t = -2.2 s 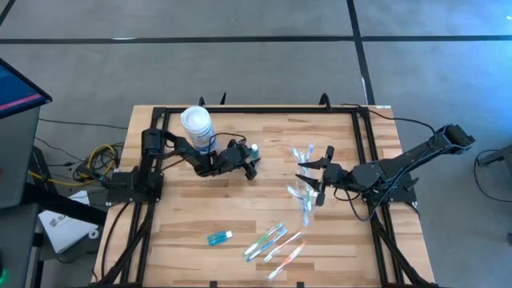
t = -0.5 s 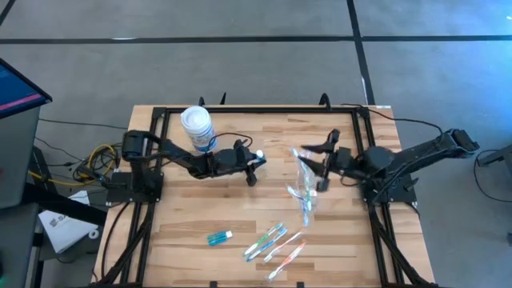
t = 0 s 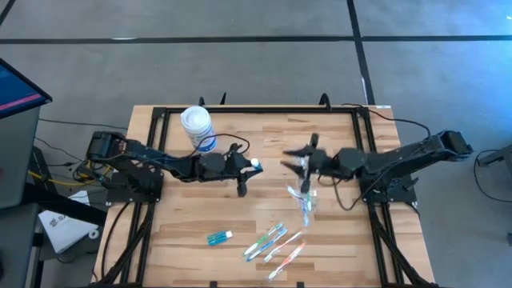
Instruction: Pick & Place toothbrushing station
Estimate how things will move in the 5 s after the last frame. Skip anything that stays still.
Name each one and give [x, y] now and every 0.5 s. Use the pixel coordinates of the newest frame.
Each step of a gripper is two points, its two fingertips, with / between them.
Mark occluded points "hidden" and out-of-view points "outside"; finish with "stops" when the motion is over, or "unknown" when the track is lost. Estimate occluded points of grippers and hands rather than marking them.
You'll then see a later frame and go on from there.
small green mouthwash bottle: [255, 166] [255, 167] [255, 166] [255, 166] [255, 166] [254, 166] [254, 167] [254, 167] [260, 167] [278, 167] [296, 167]
robot's right gripper: [281, 161]/[282, 153] [266, 166]/[267, 158] [257, 169]/[259, 162] [257, 167]/[258, 160] [256, 168]/[258, 157] [247, 170]/[249, 160] [247, 168]/[248, 163] [247, 169]/[248, 165] [248, 169]/[249, 164] [270, 168]/[270, 163] [289, 166]/[290, 162]

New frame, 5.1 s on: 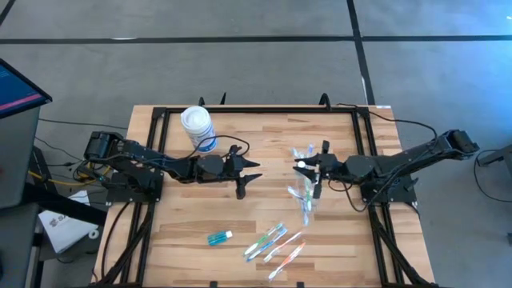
small green mouthwash bottle: [301, 167] [308, 167] [309, 168] [311, 168] [314, 167] [316, 167] [318, 167] [316, 170] [311, 175] [309, 180] [309, 182]
robot's right gripper: [293, 166]/[294, 161] [302, 164]/[303, 160] [303, 166]/[304, 161] [305, 167]/[307, 163] [306, 166]/[308, 162] [313, 163]/[315, 159] [313, 165]/[315, 161] [310, 169]/[311, 165] [305, 173]/[306, 170] [302, 179]/[303, 176] [304, 179]/[305, 176]

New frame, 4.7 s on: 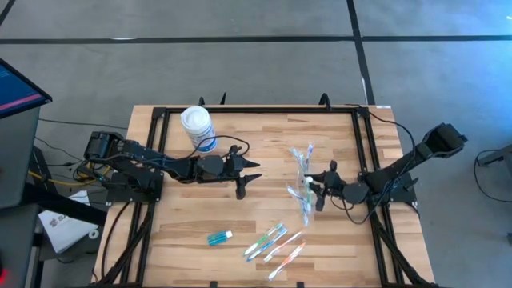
robot's left gripper: [260, 165]/[262, 174] [260, 165]/[262, 174] [260, 165]/[262, 174] [260, 165]/[262, 174] [260, 165]/[262, 174] [260, 165]/[262, 174] [261, 177]/[262, 186] [255, 198]/[255, 207] [242, 219]/[241, 227] [224, 236]/[224, 243] [216, 239]/[217, 246]

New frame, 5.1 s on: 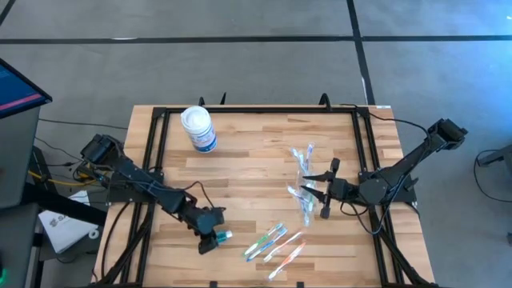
small blue mouthwash bottle: [219, 238] [219, 238] [219, 238] [219, 238] [219, 238] [219, 237] [222, 234] [228, 224] [235, 210] [253, 203] [270, 197]
robot's left gripper: [215, 239]/[217, 246] [212, 232]/[215, 239] [212, 237]/[214, 243] [213, 235]/[216, 244] [214, 233]/[217, 243] [213, 233]/[216, 242] [217, 231]/[219, 237] [219, 224]/[221, 231] [230, 208]/[233, 215] [248, 200]/[250, 208] [267, 193]/[268, 201]

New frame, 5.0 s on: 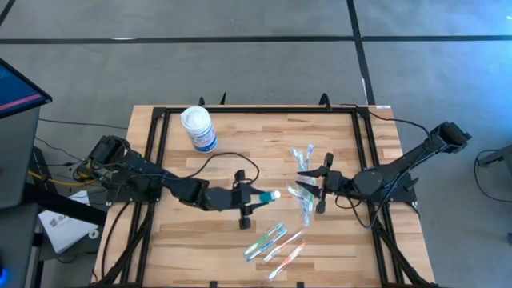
small blue mouthwash bottle: [270, 197] [278, 180] [279, 178] [280, 178] [280, 177] [280, 177] [281, 177] [285, 174] [292, 171] [303, 170] [311, 164]
robot's left gripper: [267, 193]/[268, 201] [276, 178]/[277, 186] [279, 177]/[279, 185] [279, 176]/[279, 184] [279, 175]/[279, 183] [279, 176]/[279, 184] [279, 176]/[279, 184] [279, 173]/[279, 184] [278, 175]/[278, 186] stops
robot's right gripper: [296, 181]/[297, 173] [293, 179]/[294, 171] [292, 178]/[293, 169] [286, 178]/[287, 165] [277, 176]/[278, 164] [277, 177]/[277, 172] [277, 178]/[277, 172] [280, 175]/[280, 169] [288, 170]/[288, 165] [299, 169]/[299, 164] [308, 161]/[309, 157]

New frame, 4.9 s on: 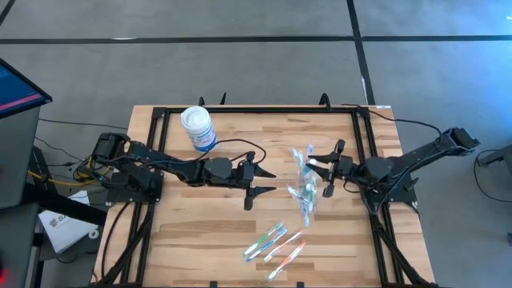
small blue mouthwash bottle: [310, 165] [316, 162] [317, 163] [313, 168] [312, 169] [310, 173] [307, 177] [303, 181] [302, 183] stops
robot's right gripper: [306, 163]/[307, 158] [312, 158]/[314, 154] [313, 160]/[315, 156] [310, 164]/[312, 160] [309, 166]/[311, 162] [307, 170]/[308, 166] [302, 175]/[304, 170] [299, 178]/[301, 174] [298, 180]/[299, 175] [298, 180]/[299, 176] [300, 176]/[302, 172]

